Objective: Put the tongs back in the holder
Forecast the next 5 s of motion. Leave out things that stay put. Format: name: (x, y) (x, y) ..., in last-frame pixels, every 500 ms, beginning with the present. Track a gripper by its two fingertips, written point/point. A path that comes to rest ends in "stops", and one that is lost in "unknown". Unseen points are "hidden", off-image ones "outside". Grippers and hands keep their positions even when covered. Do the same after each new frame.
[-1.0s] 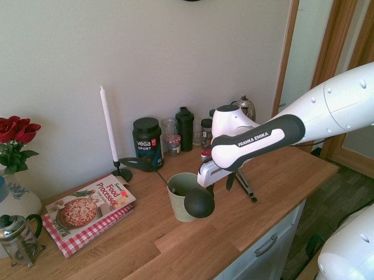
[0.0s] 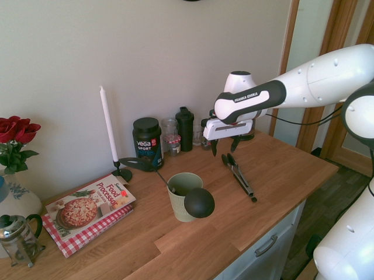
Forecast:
metal tongs with black tips: (238, 176) (238, 176) (238, 176) (238, 176) (237, 177) (235, 174) (231, 159) (224, 146) (198, 132) (181, 145) (182, 156)
robot gripper: (214, 156)/(232, 152) (218, 165)/(235, 161) (218, 171)/(236, 166) (220, 171)/(233, 168) (222, 171)/(230, 169) (224, 168)/(227, 166) (223, 148)/(226, 147) (221, 135)/(223, 134) (193, 118)/(197, 116) (175, 128)/(179, 126) (176, 141)/(179, 139)

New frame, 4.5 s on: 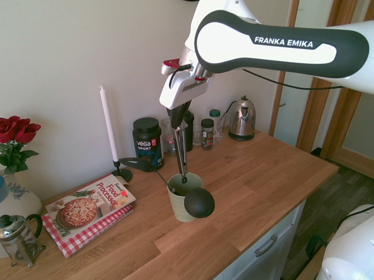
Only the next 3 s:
metal tongs with black tips: (180, 146) (183, 157) (185, 168) (186, 172) (184, 171) (183, 167) (183, 167)
black ladle: (198, 202) (202, 199) (207, 196) (199, 198) (183, 203) (176, 205) (176, 205)
black slotted spatula: (147, 168) (151, 164) (154, 160) (157, 158) (159, 156) stops
robot gripper: (174, 129)/(178, 127) (176, 142)/(179, 140) (177, 155)/(181, 153) (177, 161)/(183, 156) (176, 159)/(187, 150) (192, 151)/(205, 143) (211, 150)/(226, 141)

